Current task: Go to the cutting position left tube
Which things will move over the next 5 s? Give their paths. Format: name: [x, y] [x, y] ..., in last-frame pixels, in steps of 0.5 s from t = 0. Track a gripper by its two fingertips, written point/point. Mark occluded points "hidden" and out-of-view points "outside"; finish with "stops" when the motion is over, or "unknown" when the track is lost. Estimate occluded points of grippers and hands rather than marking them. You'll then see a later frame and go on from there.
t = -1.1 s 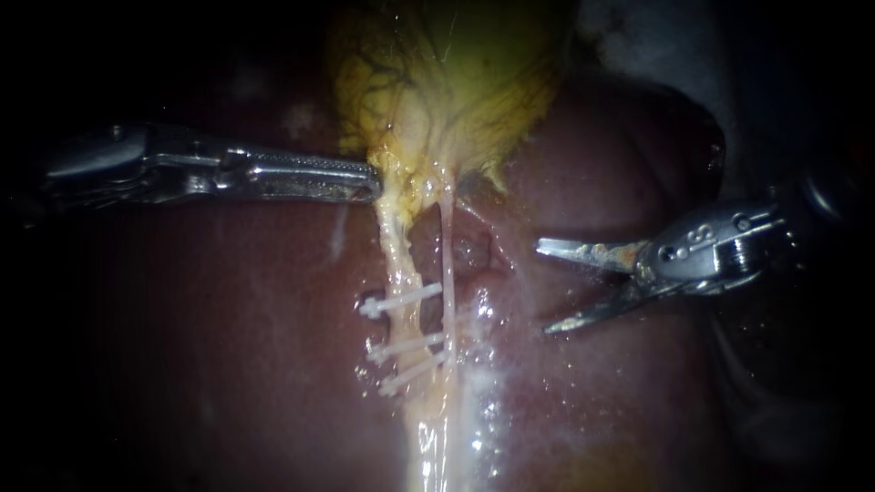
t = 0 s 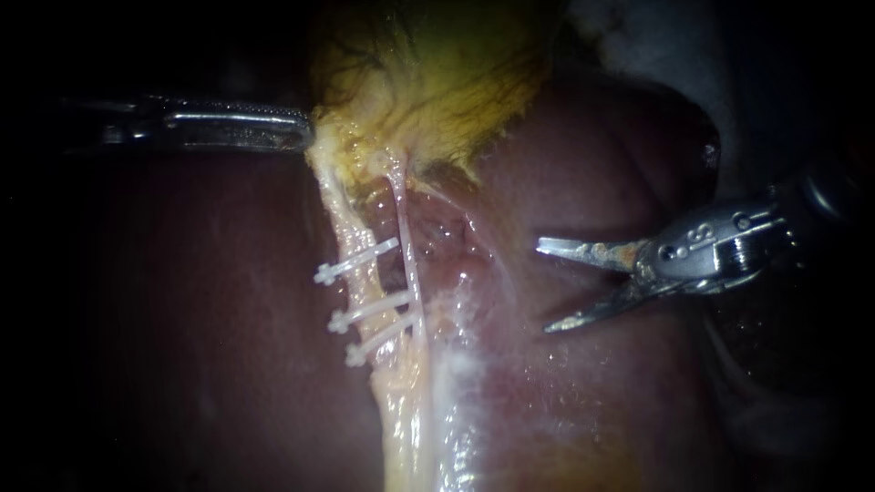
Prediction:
left gripper: [314, 122]/[313, 144] [320, 127]/[319, 148] [324, 128]/[323, 150] [327, 130]/[324, 152] stops
right gripper: [537, 245]/[544, 331] [507, 241]/[515, 324] [483, 250]/[492, 325] [429, 272]/[442, 343] [403, 276]/[414, 343] [392, 272]/[402, 336] [388, 275]/[398, 333] [375, 284]/[380, 338] [350, 284]/[350, 336] [312, 288]/[329, 338] [289, 300]/[318, 348]

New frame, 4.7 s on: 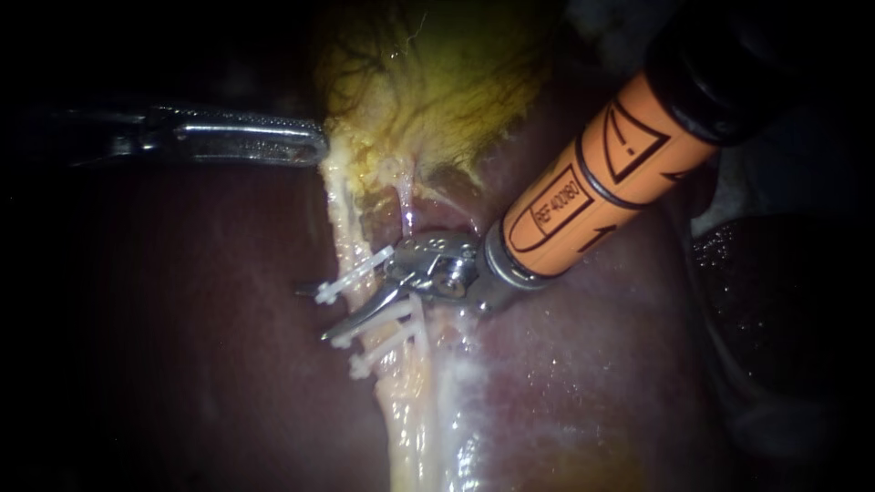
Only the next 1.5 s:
right gripper: [295, 290]/[321, 339] [285, 307]/[316, 353] [276, 320]/[312, 364] [275, 317]/[312, 362]

